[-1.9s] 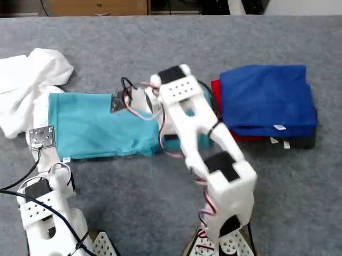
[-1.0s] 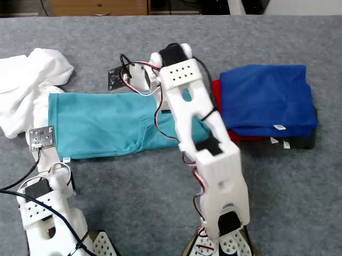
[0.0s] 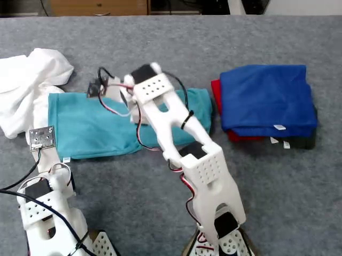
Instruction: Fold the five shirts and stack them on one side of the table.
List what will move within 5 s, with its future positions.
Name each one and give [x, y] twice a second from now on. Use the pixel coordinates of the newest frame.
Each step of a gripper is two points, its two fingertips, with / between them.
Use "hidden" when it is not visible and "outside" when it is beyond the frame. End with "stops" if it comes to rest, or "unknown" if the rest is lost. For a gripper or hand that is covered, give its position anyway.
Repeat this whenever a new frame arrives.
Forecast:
teal shirt: [129, 122] [129, 122] [129, 122] [128, 122] [127, 121] [131, 121] [143, 121] [156, 120] [169, 118] stops
left gripper: [62, 185]/[72, 185] [52, 162]/[63, 159] [42, 140]/[54, 134] [48, 135]/[58, 132] [52, 132]/[57, 130] [60, 124]/[65, 123] [87, 112]/[92, 111] [139, 109]/[144, 109] [191, 105]/[196, 106] [124, 98]/[133, 95] [58, 91]/[71, 84]
right gripper: [139, 121]/[142, 115] [146, 116]/[149, 110] [152, 111]/[156, 105] [152, 111]/[156, 105] [152, 111]/[156, 105] [163, 101]/[167, 95] [192, 80]/[199, 75] [232, 73]/[240, 68] [271, 67]/[280, 62] [227, 88]/[234, 83] [182, 109]/[188, 104]

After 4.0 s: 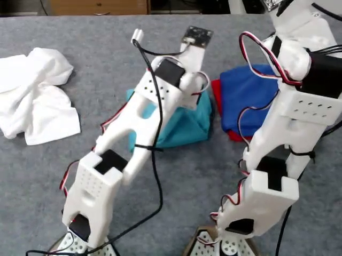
left gripper: [191, 105]/[196, 106] [124, 98]/[133, 95] [58, 91]/[71, 84] [34, 90]/[48, 82] [56, 87]/[70, 81] [100, 93]/[112, 89] [130, 99]/[142, 96] [125, 87]/[137, 84] [106, 104]/[120, 102] [99, 155]/[112, 155] [98, 168]/[111, 169]
right gripper: [271, 67]/[280, 62] [227, 88]/[234, 83] [182, 109]/[188, 104] [179, 97]/[185, 93] [192, 85]/[198, 81] [199, 103]/[205, 99] [208, 124]/[215, 119] [215, 118]/[223, 114] [204, 134]/[216, 133] [183, 134]/[197, 132] [177, 134]/[187, 132]

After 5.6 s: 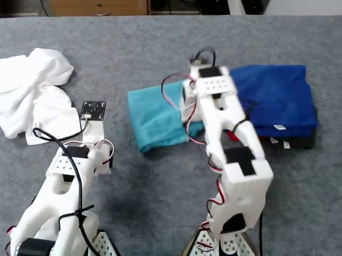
teal shirt: [171, 113] [224, 85] [254, 93] [275, 99] [278, 101] [278, 104] stops
left gripper: [98, 168]/[111, 169] [98, 168]/[111, 169] [98, 168]/[111, 169] [98, 168]/[111, 169] [94, 164]/[107, 164] [66, 144]/[78, 141] [31, 124]/[44, 118] [30, 126]/[45, 120] [40, 129]/[54, 123] [65, 134]/[74, 130] outside
right gripper: [191, 123]/[196, 121] [235, 85]/[241, 83] [280, 95]/[285, 94] [306, 98]/[312, 98] [300, 101]/[309, 102] [289, 106]/[301, 108] [285, 91]/[297, 93] [280, 82]/[292, 83] [274, 77]/[286, 77] [267, 76]/[279, 75] [236, 80]/[247, 78]

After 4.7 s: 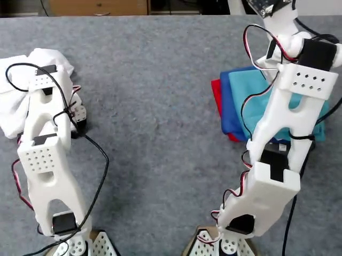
white printed shirt: [32, 94] [28, 92] [23, 90] [25, 141] [52, 181] [72, 156] [76, 161] [79, 162] [79, 163] [82, 161] [103, 154]
left gripper: [75, 135]/[82, 133] outside outside outside outside [76, 65]/[82, 63] [71, 68]/[78, 66] [34, 75]/[43, 75] [62, 139]/[72, 139] [60, 160]/[71, 158] [61, 161]/[72, 159]
right gripper: [265, 76]/[276, 75] [216, 84]/[227, 80] [168, 91]/[178, 85] [130, 97]/[140, 89] [140, 90]/[150, 83] [168, 83]/[178, 76] [167, 85]/[177, 79] [148, 96]/[158, 90] [116, 123]/[128, 116] [122, 127]/[129, 123] [157, 125]/[162, 121]

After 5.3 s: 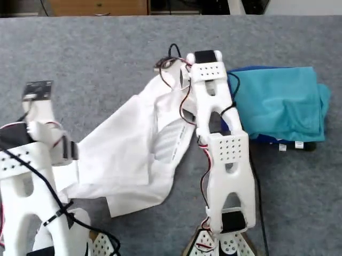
left gripper: [65, 161]/[76, 159] [115, 174]/[126, 174] [142, 182]/[152, 184] [147, 183]/[156, 185] [144, 175]/[150, 176] [149, 182]/[154, 183] [147, 181]/[153, 182] [140, 180]/[150, 183] [137, 180]/[148, 185] [139, 180]/[147, 183] [139, 179]/[146, 180]

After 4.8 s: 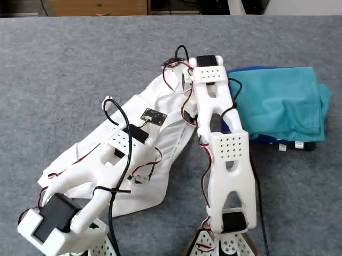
white printed shirt: [131, 147] [131, 147] [131, 146] [123, 142] [115, 140] [111, 142] [108, 143] [112, 148] [118, 155] stops
left gripper: [140, 179]/[147, 181] [137, 178]/[144, 180] [127, 170]/[134, 172] [74, 127]/[79, 126] [38, 100]/[43, 97] [35, 100]/[40, 97] [32, 101]/[37, 98] [28, 115]/[35, 113] [25, 133]/[33, 131] [35, 148]/[44, 145] [41, 156]/[51, 153]
right gripper: [193, 119]/[197, 117] [193, 119]/[197, 117] [193, 119]/[197, 117] [193, 119]/[198, 116] [185, 122]/[189, 119] [171, 128]/[175, 125] [157, 133]/[162, 130] [159, 134]/[166, 130] [166, 134]/[174, 128] [148, 104]/[158, 98] [143, 95]/[153, 89]

